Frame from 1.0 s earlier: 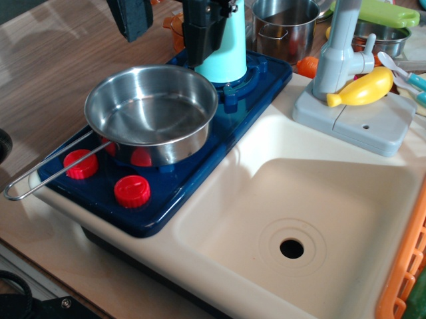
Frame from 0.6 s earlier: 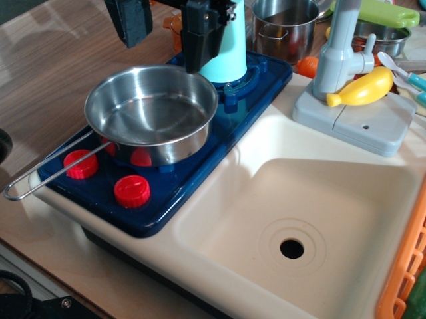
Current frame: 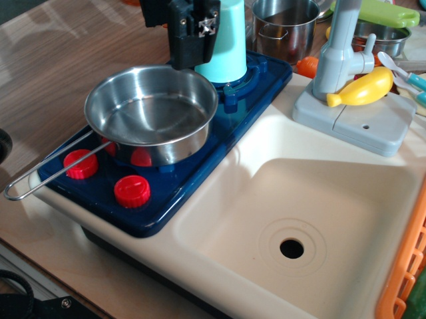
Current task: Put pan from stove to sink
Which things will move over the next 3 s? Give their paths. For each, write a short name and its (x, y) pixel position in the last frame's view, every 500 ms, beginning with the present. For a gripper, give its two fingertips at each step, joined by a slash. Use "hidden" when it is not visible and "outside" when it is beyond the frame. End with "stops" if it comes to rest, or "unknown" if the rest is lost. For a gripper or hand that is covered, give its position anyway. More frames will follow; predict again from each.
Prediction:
steel pan with wire handle: (148, 116) (148, 116) (148, 116) (148, 116) (148, 116) (169, 121) (198, 133)
black robot gripper: (152, 27)/(180, 68) (166, 47)/(174, 92) (167, 57)/(171, 98) (164, 62)/(169, 100) (158, 67)/(168, 102) (169, 88)/(172, 95) (192, 92)/(196, 99)

